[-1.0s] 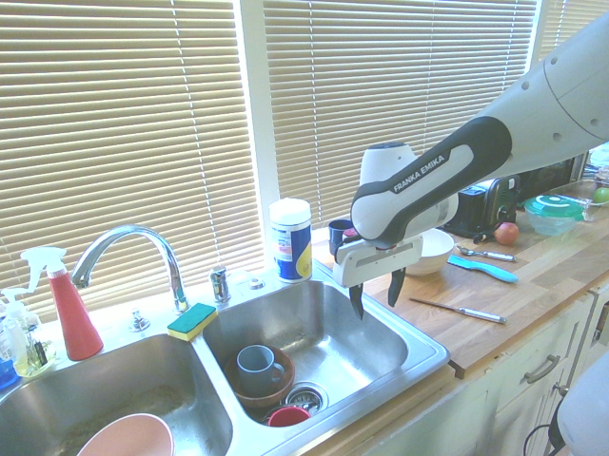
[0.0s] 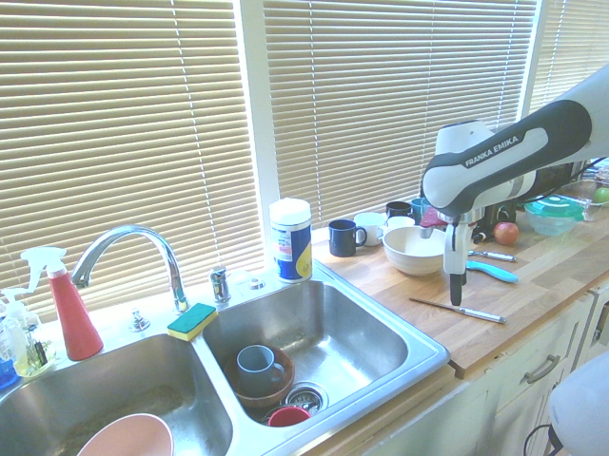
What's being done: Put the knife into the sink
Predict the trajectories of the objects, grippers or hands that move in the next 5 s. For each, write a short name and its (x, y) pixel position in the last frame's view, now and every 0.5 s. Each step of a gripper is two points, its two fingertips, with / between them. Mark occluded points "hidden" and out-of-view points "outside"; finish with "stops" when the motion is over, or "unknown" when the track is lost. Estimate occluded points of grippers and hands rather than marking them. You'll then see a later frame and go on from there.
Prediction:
knife with silver handle: (460, 310) (460, 310) (460, 310) (460, 310) (455, 303) (442, 285) (430, 268) (381, 303) (332, 338) (323, 368) (313, 381)
robot gripper: (456, 305)/(462, 285) (474, 319)/(481, 298) (484, 326)/(491, 306) (483, 326)/(489, 309) (477, 319)/(482, 308) (464, 301)/(469, 294) (451, 284)/(457, 279) (396, 320)/(402, 316) (340, 356)/(347, 353) (331, 387)/(338, 384) (324, 404)/(332, 401)

